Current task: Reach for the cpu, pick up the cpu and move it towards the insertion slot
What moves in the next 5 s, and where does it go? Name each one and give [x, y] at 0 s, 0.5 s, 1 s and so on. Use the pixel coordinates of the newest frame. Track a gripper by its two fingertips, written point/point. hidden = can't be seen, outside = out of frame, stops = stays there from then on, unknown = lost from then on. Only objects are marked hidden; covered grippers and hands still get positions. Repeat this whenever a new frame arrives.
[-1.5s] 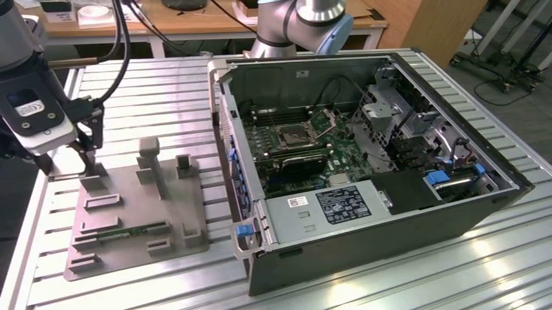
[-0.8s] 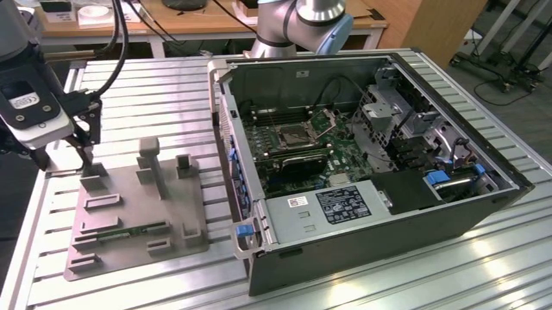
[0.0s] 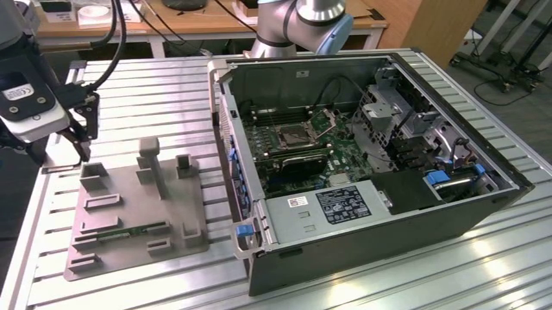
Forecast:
silver square CPU: [62, 156] [60, 153] [58, 150] [55, 147] [53, 144] [50, 141] [48, 138] [45, 135] [43, 131] [44, 130] [47, 130]
black two-finger gripper: [41, 162]/[85, 158] [38, 159]/[84, 155] [35, 156]/[82, 152] [32, 153]/[80, 149] [29, 150]/[78, 146] [27, 147]/[76, 143] [25, 144]/[74, 139] [22, 141]/[72, 136] [19, 138]/[70, 133] [21, 136]/[72, 132] [24, 136]/[75, 132]

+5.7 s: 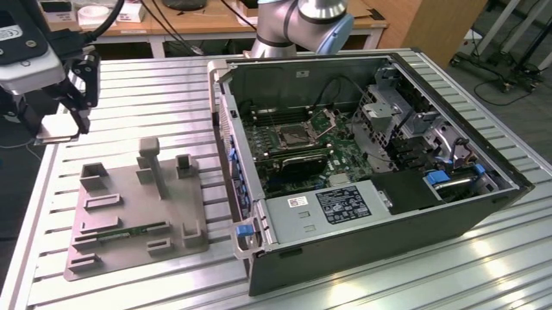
silver square CPU: [58, 128] [63, 128] [66, 127] [66, 127] [65, 127] [65, 126] [61, 121] [59, 117] [57, 113] stops
black two-finger gripper: [34, 134]/[85, 131] [40, 134]/[89, 130] [42, 133]/[91, 130] [42, 133]/[91, 130] [42, 133]/[91, 130] [41, 132]/[91, 128] [38, 126]/[89, 124] [35, 122]/[86, 119] [32, 119]/[84, 116] stops

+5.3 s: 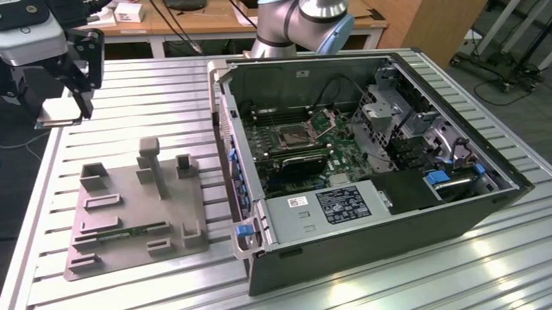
silver square CPU: [60, 112] [62, 112] [64, 112] [66, 111] [68, 111] [70, 111] [71, 110] [73, 110] [75, 110] stops
black two-finger gripper: [36, 117]/[88, 115] [39, 117]/[90, 115] [41, 117]/[92, 115] [43, 117]/[93, 115] [45, 117]/[95, 115] [46, 117]/[97, 115] [48, 116]/[99, 115] [50, 116]/[100, 115] [51, 116]/[102, 114] stops

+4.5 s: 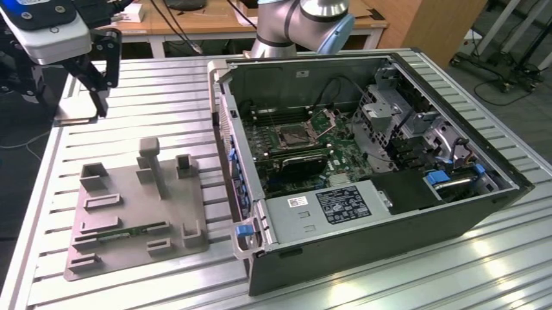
silver square CPU: [77, 109] [78, 109] [80, 109] [81, 109] [82, 108] [84, 108] [85, 108] [86, 108] stops
black two-finger gripper: [53, 115]/[104, 114] [54, 115]/[104, 114] [56, 115]/[106, 114] [57, 115]/[107, 114] [59, 115]/[108, 114] [60, 115]/[110, 114] [61, 115]/[111, 114] [62, 115]/[112, 114] stops

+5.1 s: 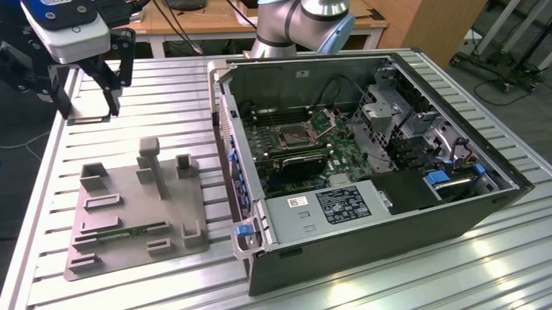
black two-finger gripper: [66, 115]/[116, 113] [67, 115]/[117, 113] [68, 115]/[117, 113] [69, 115]/[118, 113] [70, 115]/[119, 113] [72, 115]/[120, 112] [73, 115]/[121, 112] [74, 115]/[122, 112] stops

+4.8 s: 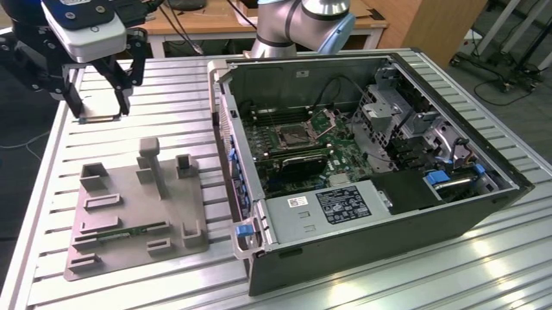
silver square CPU: [100, 107] [101, 107] [103, 107] [104, 107] [105, 107] [106, 107] [107, 106] [108, 106] stops
black two-finger gripper: [78, 115]/[126, 112] [79, 115]/[127, 112] [80, 115]/[128, 112] [81, 115]/[129, 112] [82, 115]/[130, 112] [84, 114]/[131, 112] [85, 114]/[132, 112] [86, 114]/[133, 111] stops

